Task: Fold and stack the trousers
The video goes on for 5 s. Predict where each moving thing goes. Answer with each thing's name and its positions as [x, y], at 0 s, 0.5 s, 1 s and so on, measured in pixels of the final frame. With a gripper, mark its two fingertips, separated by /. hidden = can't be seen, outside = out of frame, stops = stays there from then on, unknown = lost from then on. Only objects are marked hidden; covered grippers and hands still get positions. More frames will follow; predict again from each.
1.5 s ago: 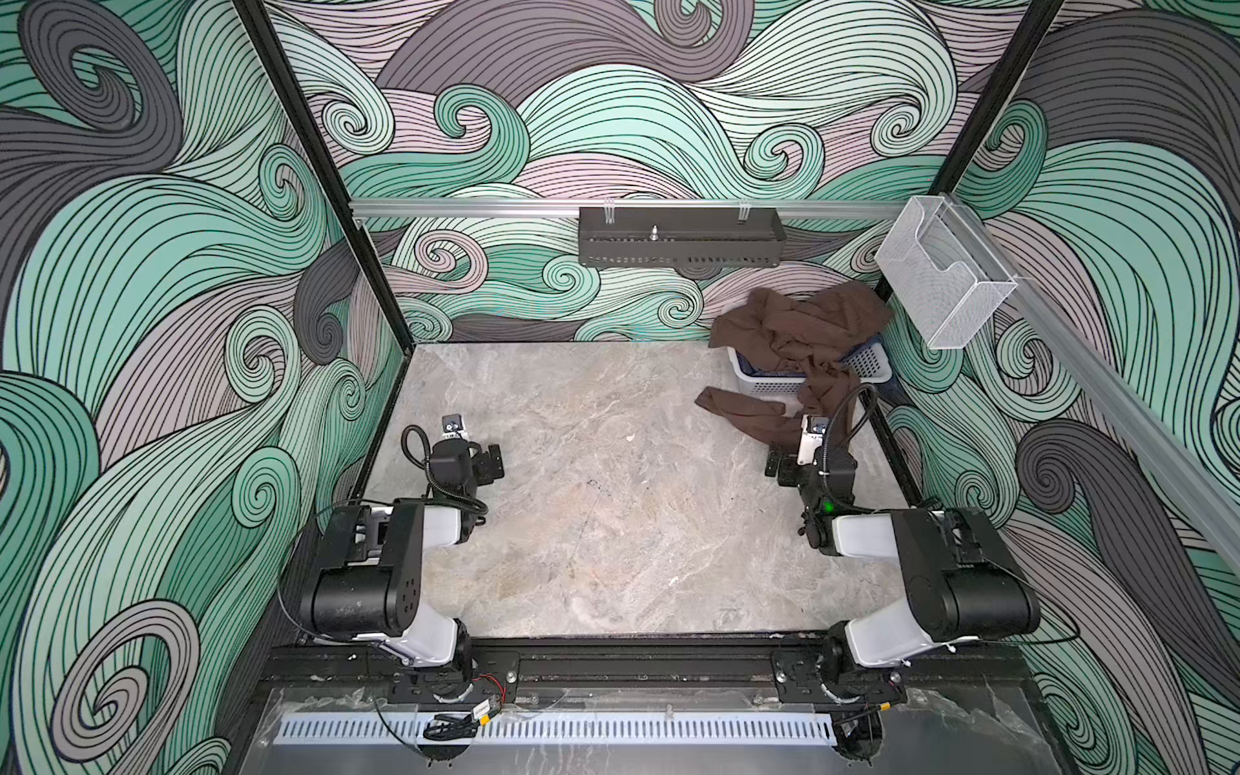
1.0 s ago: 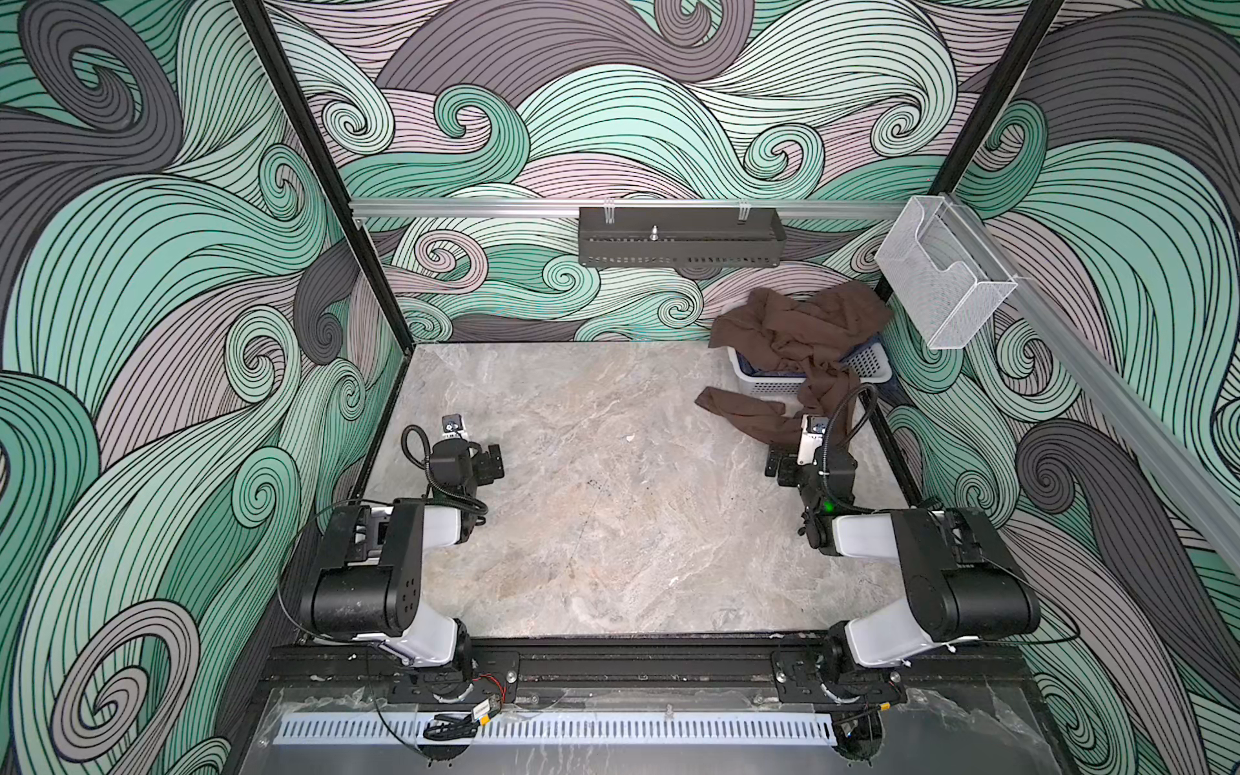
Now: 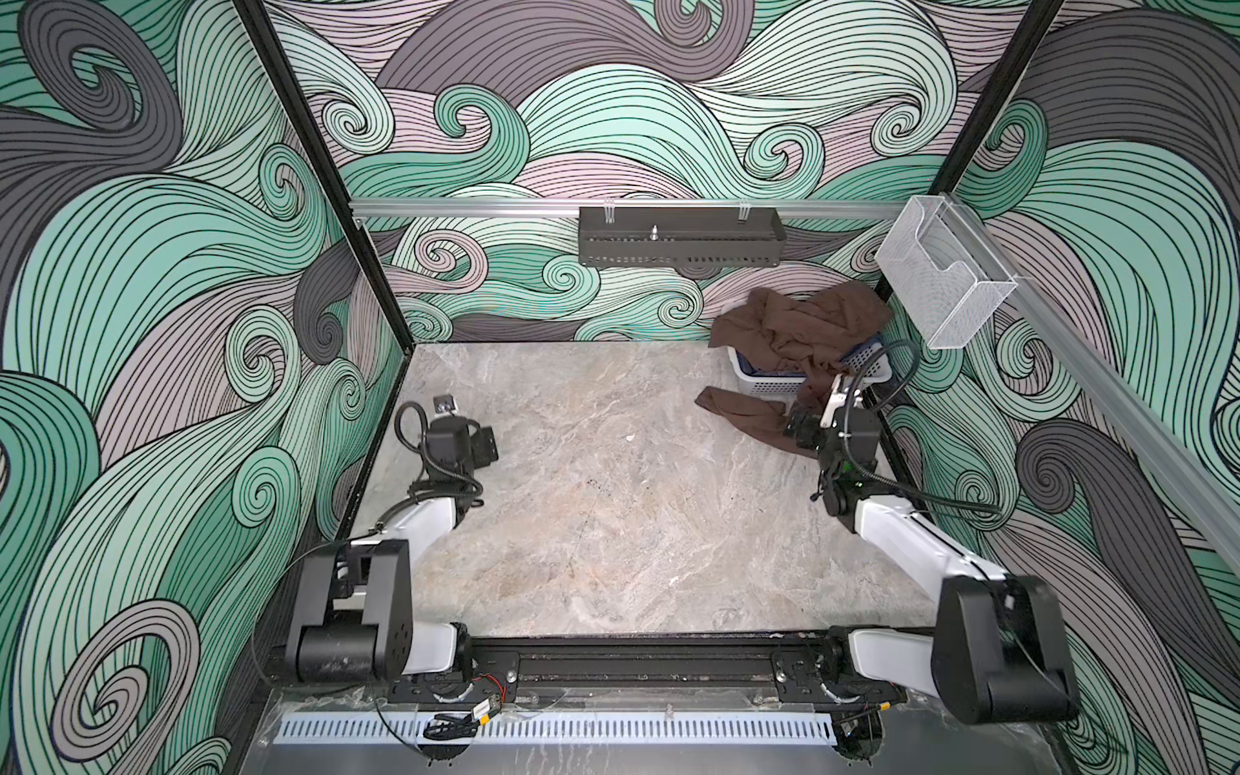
brown trousers: [796, 362] [796, 362] [796, 362] [796, 362] [796, 363] [794, 364] [770, 383] [722, 433] [683, 491] [672, 511] [670, 512]
left gripper: [496, 459]/[490, 432] [521, 446]/[515, 418] [545, 433]/[540, 404] [555, 429]/[546, 400] [555, 428]/[545, 400] [549, 425]/[541, 403] [531, 444]/[529, 418] [508, 484]/[513, 444] [493, 524]/[503, 474] [502, 540]/[512, 499] [540, 528]/[533, 500]
right gripper: [787, 434]/[792, 409] [797, 401]/[799, 377] [808, 369]/[805, 345] [804, 347]/[796, 325] [804, 328]/[796, 309] [824, 304]/[822, 294] [789, 314]/[787, 304] [697, 376]/[695, 365] [631, 452]/[627, 435] [679, 491]/[669, 461] [713, 527]/[703, 494]

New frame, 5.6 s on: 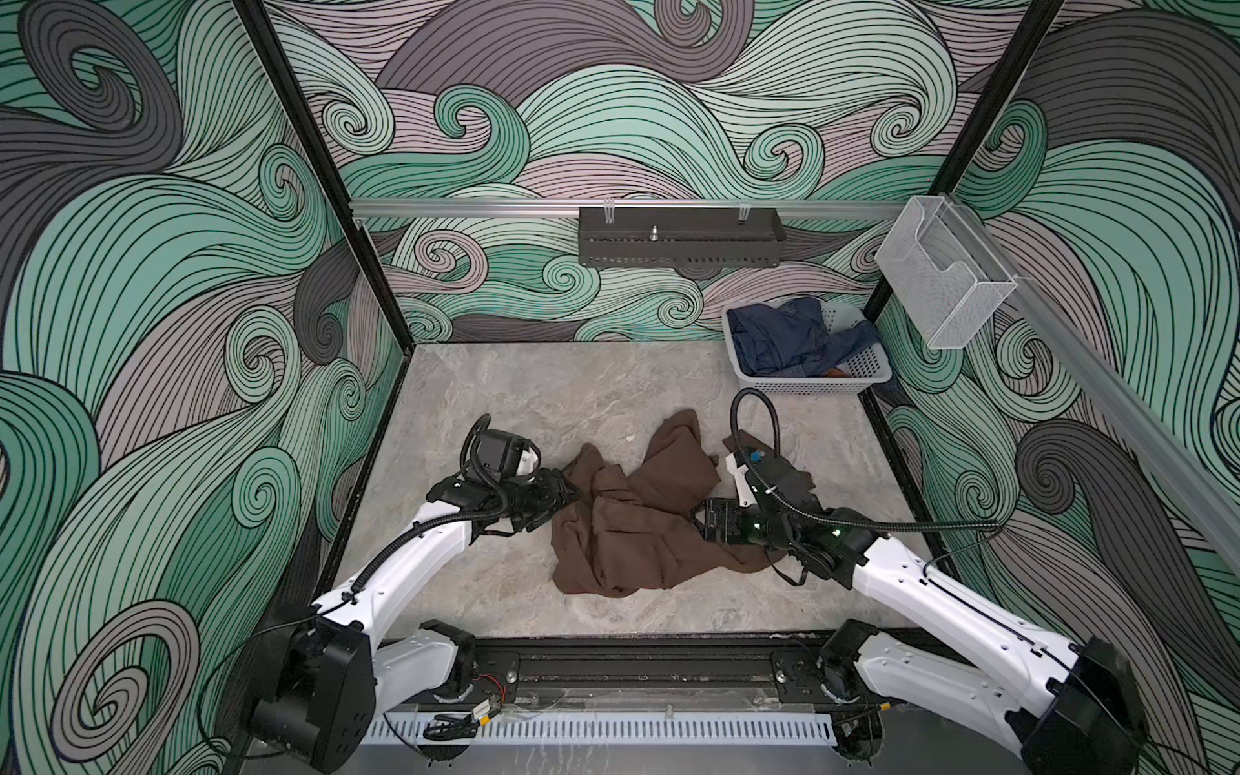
brown trousers: [670, 512] [672, 510] [670, 512] [670, 512] [667, 508] [669, 499] [670, 496] [659, 508] [645, 517] [645, 517] [653, 501]
left gripper: [575, 498]/[562, 473] [589, 473]/[577, 455] [585, 488]/[577, 473] [582, 496]/[574, 480] [557, 486]/[553, 476] [530, 462]/[526, 453] [524, 448]/[520, 439] [538, 456]/[530, 442] [533, 470]/[521, 447] [525, 482]/[515, 461] [533, 484]/[527, 460]
right gripper: [703, 541]/[697, 508] [688, 523]/[676, 492] [620, 521]/[610, 494] [598, 525]/[590, 500] [616, 519]/[613, 498] [680, 501]/[678, 484] [712, 505]/[708, 484] [691, 541]/[683, 510] [675, 537]/[667, 506] [648, 491]/[643, 467] [655, 426]/[651, 415]

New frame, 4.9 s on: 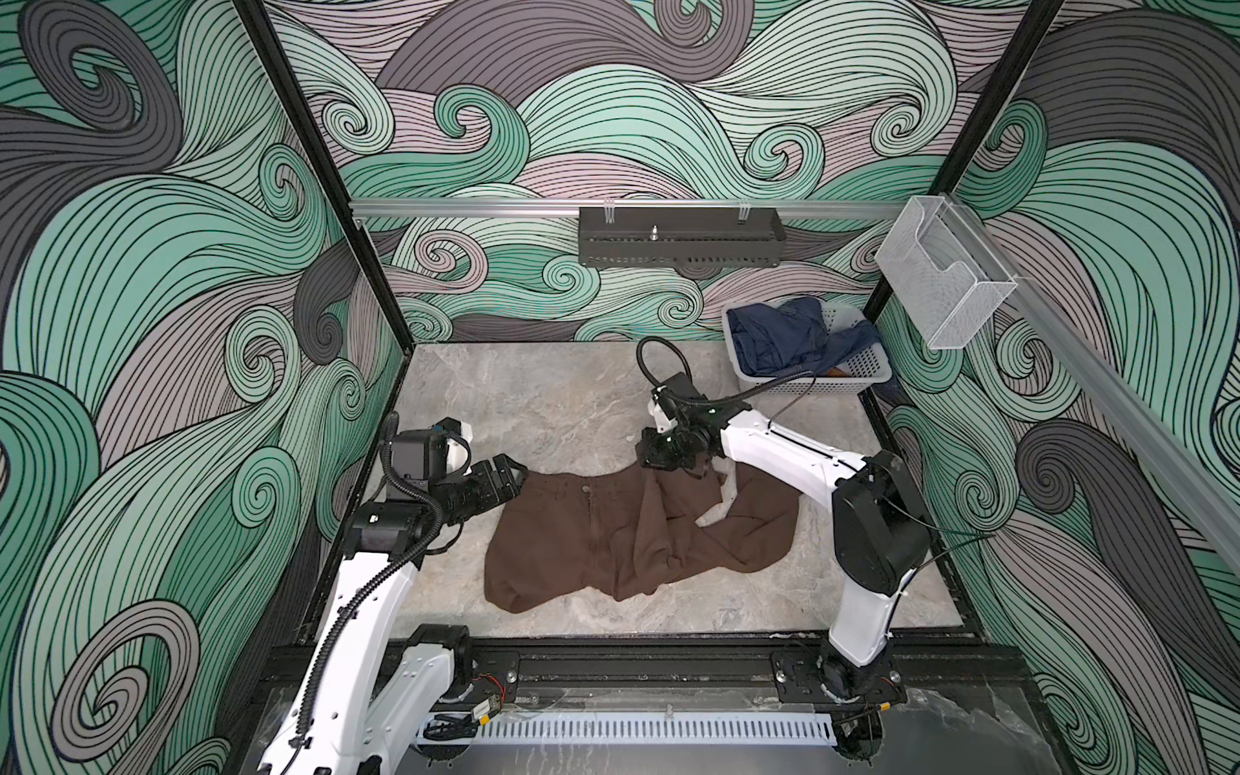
brown trousers: [645, 517] [682, 436] [734, 397] [740, 397] [731, 397] [663, 393] [631, 426] [621, 474] [638, 507] stops
left gripper: [525, 480]/[513, 459] [564, 498]/[583, 463] [653, 534]/[667, 507] [698, 519]/[705, 498] [674, 500]/[675, 489] [540, 417]/[539, 407] [498, 439]/[496, 429] [523, 506]/[520, 496] [547, 473]/[539, 451] [612, 480]/[611, 455] [614, 477]/[614, 463]
right gripper: [643, 463]/[639, 451] [701, 277]/[697, 267] [780, 234]/[778, 222] [786, 246]/[784, 234] [788, 249]/[786, 237] [770, 270]/[769, 259] [772, 337]/[772, 325] [805, 407]/[807, 395] [835, 452]/[837, 441] stops

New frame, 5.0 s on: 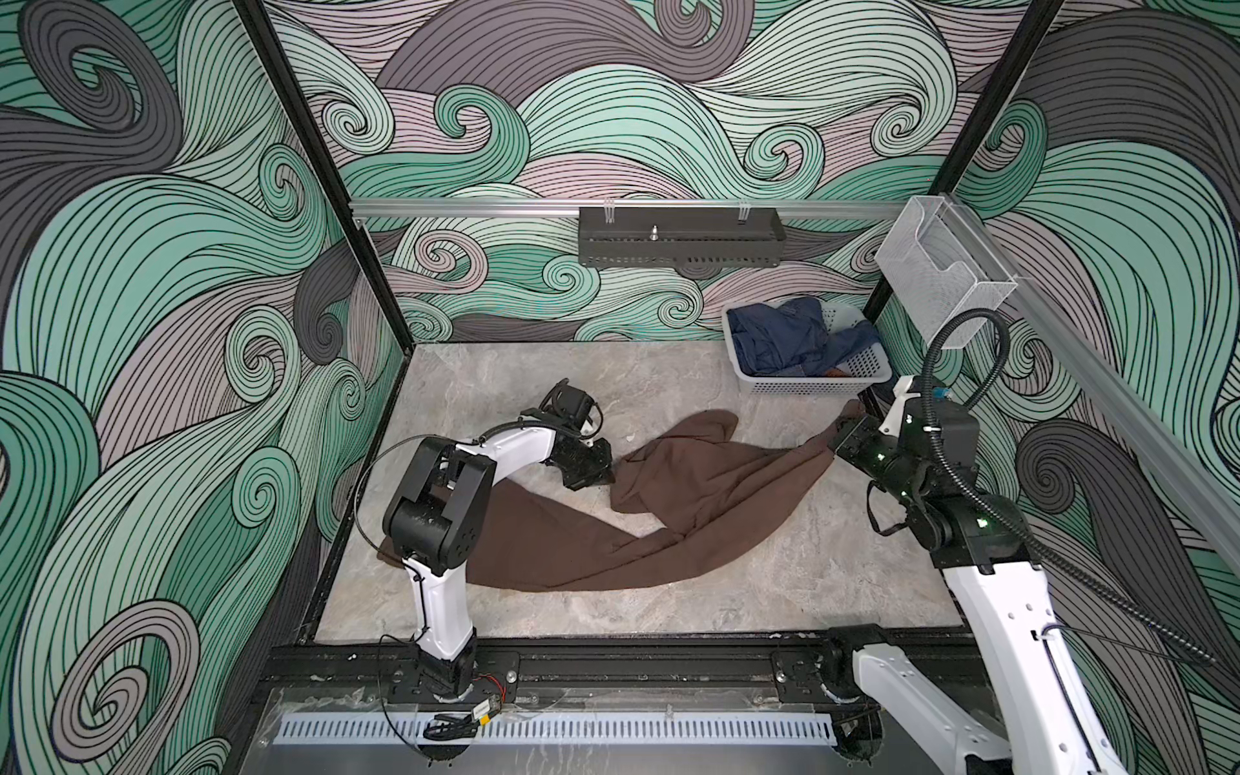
brown trousers: [639, 510] [622, 501] [608, 498] [608, 498] [608, 498] [608, 498] [608, 498] [605, 501] [595, 502] [604, 493] [606, 489]
left gripper: [614, 477]/[614, 463] [567, 410]/[563, 400] [596, 390]/[594, 378] [534, 420]/[532, 396] [487, 465]/[508, 432] [449, 475]/[476, 438] [445, 463]/[463, 434] [445, 417]/[447, 406] [417, 391]/[419, 381] [409, 360]/[413, 351] [418, 369]/[424, 358]
right gripper: [833, 446]/[835, 434] [825, 451]/[827, 439] [810, 462]/[812, 450] [810, 474]/[813, 463] [808, 481]/[812, 470] [805, 481]/[809, 469] [802, 479]/[806, 467] [809, 479]/[813, 468] [815, 486]/[818, 474] [828, 503]/[832, 491] [833, 509]/[837, 498]

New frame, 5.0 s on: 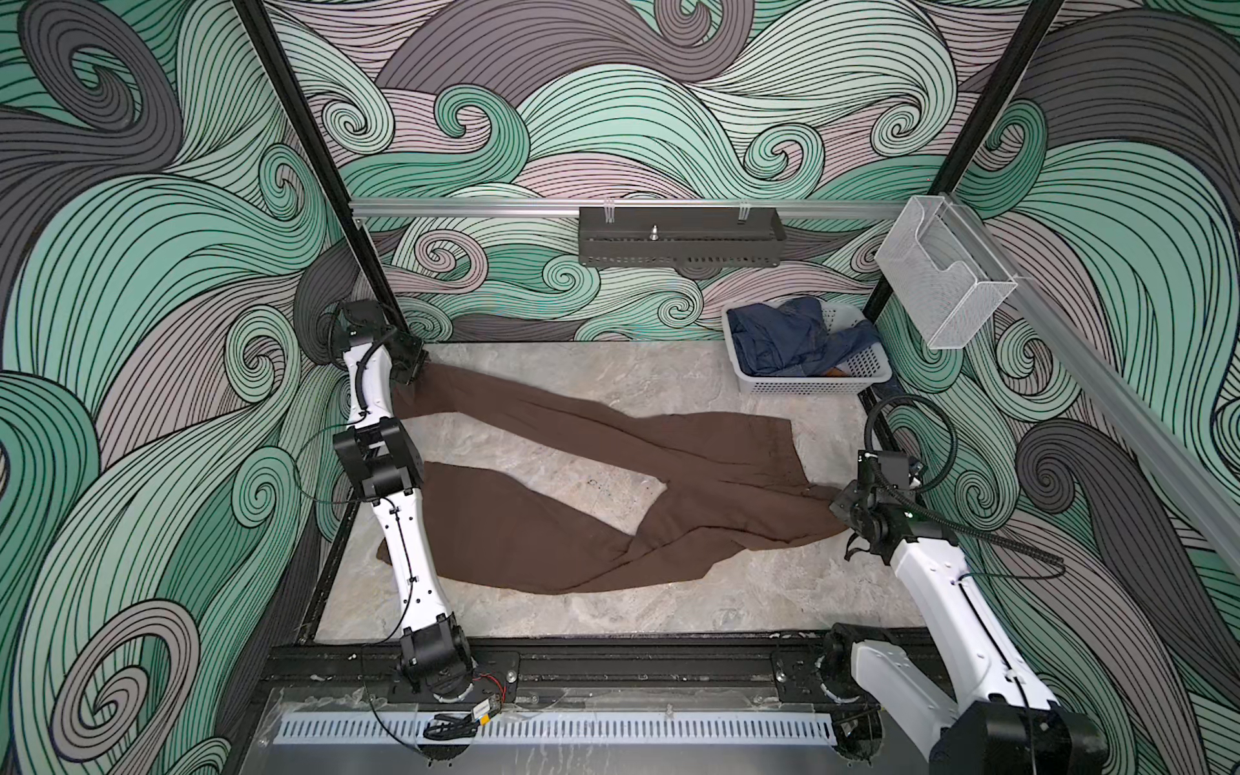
left gripper: [418, 370]/[424, 358] [409, 376]/[422, 333] [404, 496]/[427, 441] [429, 523]/[452, 481] [422, 532]/[443, 491] [409, 542]/[429, 502] [438, 533]/[463, 495] [436, 529]/[461, 492] [433, 514]/[458, 480] [431, 505]/[456, 473] [435, 518]/[461, 480]
right gripper: [833, 510]/[837, 498] [827, 492]/[831, 482] [822, 487]/[826, 477] [818, 490]/[822, 480] [833, 518]/[836, 507] [839, 543]/[837, 527] [803, 513]/[788, 485] [784, 504]/[763, 475] [796, 491]/[777, 463] [806, 486]/[788, 457] [806, 509]/[785, 473]

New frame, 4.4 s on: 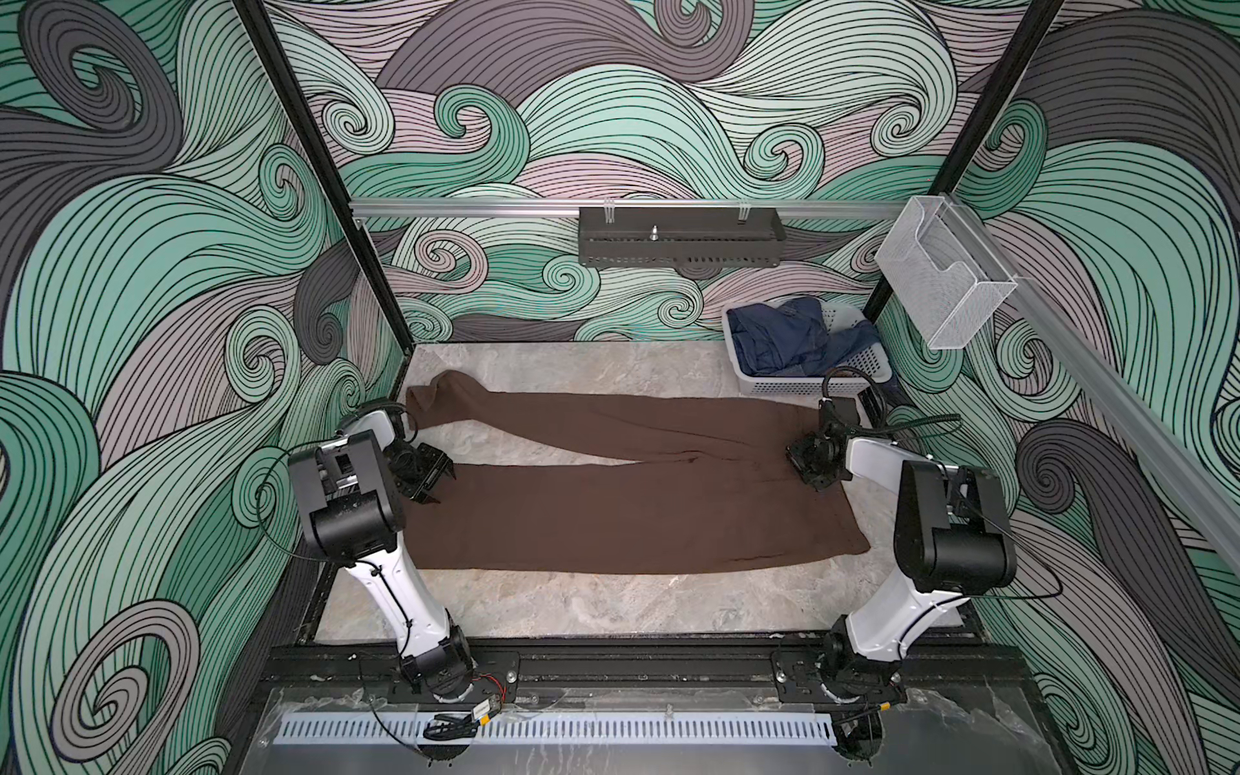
brown trousers: [628, 482] [628, 483] [628, 484] [632, 488] [643, 508] stops
left gripper: [430, 502]/[455, 471] [434, 514]/[459, 478] [437, 527]/[464, 485] [444, 540]/[470, 494] [442, 539]/[469, 489] [420, 466]/[440, 416] [428, 455]/[449, 412] [435, 439]/[455, 404] [438, 424]/[455, 398] [438, 407]/[449, 391] [413, 374]/[418, 362]
right gripper: [806, 480]/[789, 453] [806, 503]/[786, 469] [806, 525]/[783, 484] [815, 551]/[789, 502] [847, 572]/[817, 517] [818, 506]/[785, 459] [792, 487]/[760, 450] [781, 481]/[750, 448] stops

